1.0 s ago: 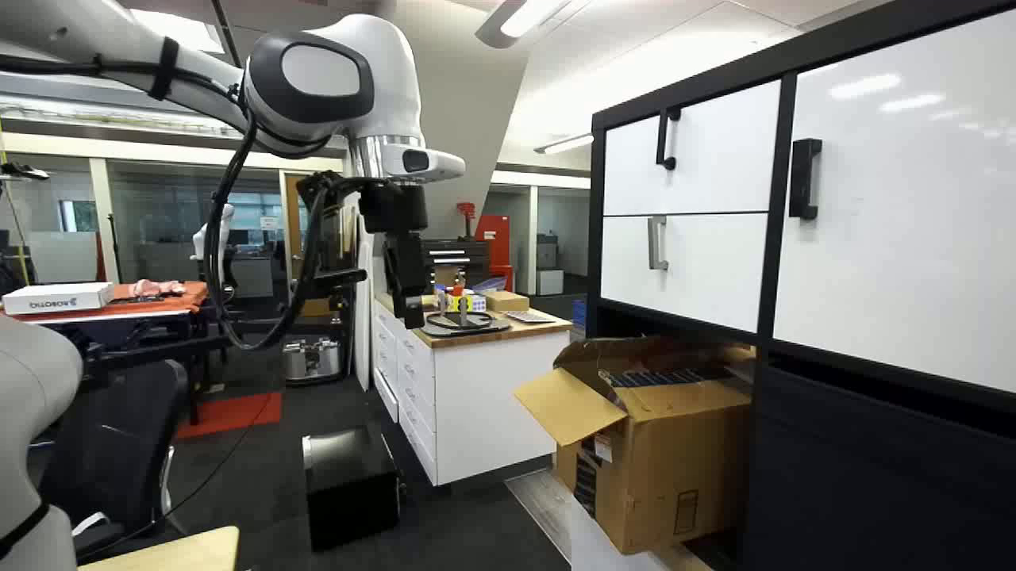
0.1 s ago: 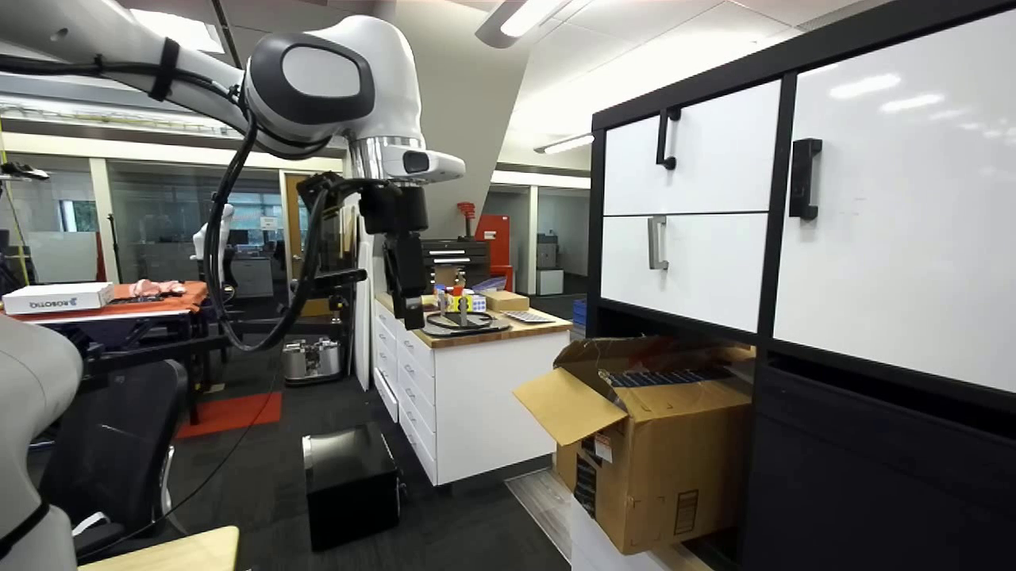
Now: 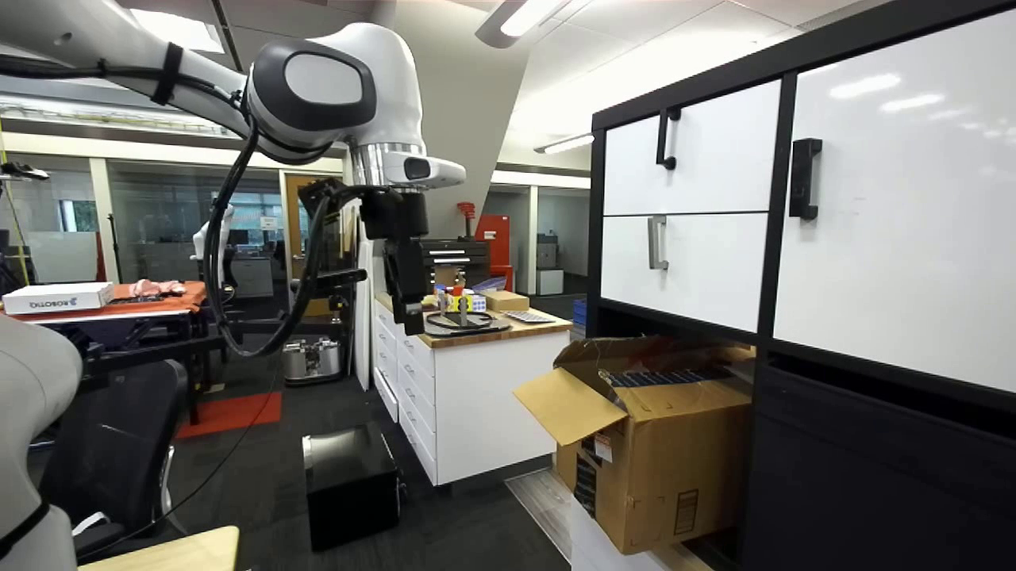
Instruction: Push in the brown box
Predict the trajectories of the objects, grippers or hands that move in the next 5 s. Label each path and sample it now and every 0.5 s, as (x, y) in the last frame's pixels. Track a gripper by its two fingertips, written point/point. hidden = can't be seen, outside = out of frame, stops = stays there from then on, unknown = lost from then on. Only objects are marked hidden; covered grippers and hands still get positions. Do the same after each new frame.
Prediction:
brown cardboard box: (652, 443) (652, 443) (652, 443) (652, 443) (652, 443) (652, 443) (653, 443) (653, 443) (656, 442) (670, 441) (690, 440)
gripper: (417, 333)/(405, 323) (417, 380)/(405, 365) (425, 399)/(411, 379) (434, 413)/(417, 392) (451, 428)/(433, 405) (500, 438)/(475, 417) (547, 450)/(524, 432) (565, 472)/(555, 464) (583, 462)/(583, 462) (599, 462)/(598, 462) (620, 463)/(620, 463)

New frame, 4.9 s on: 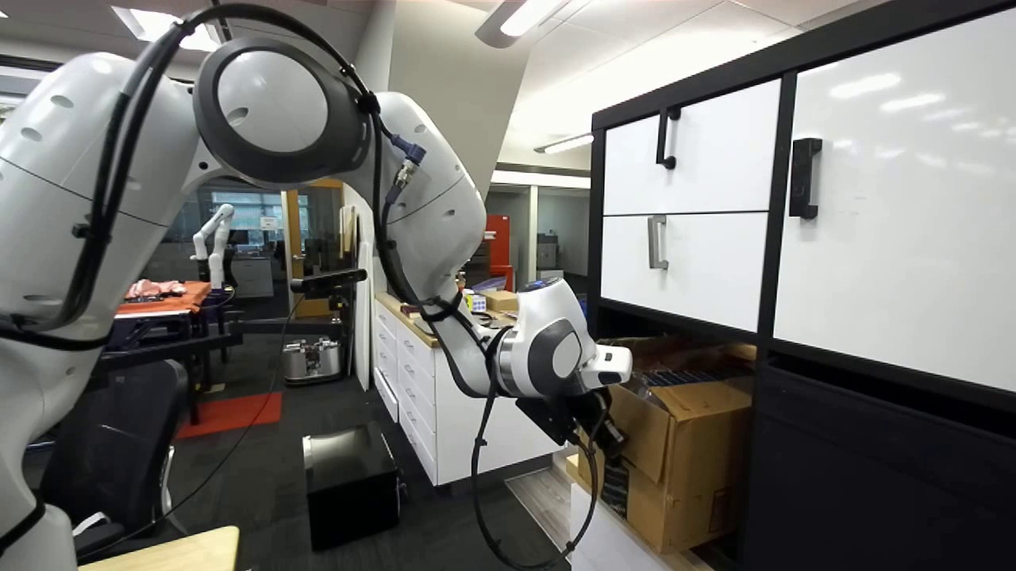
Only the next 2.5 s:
gripper: (614, 464)/(614, 463) (632, 460)/(631, 460) (637, 458)/(637, 458) (630, 445)/(619, 438) (585, 430)/(562, 413) (542, 415)/(517, 398)

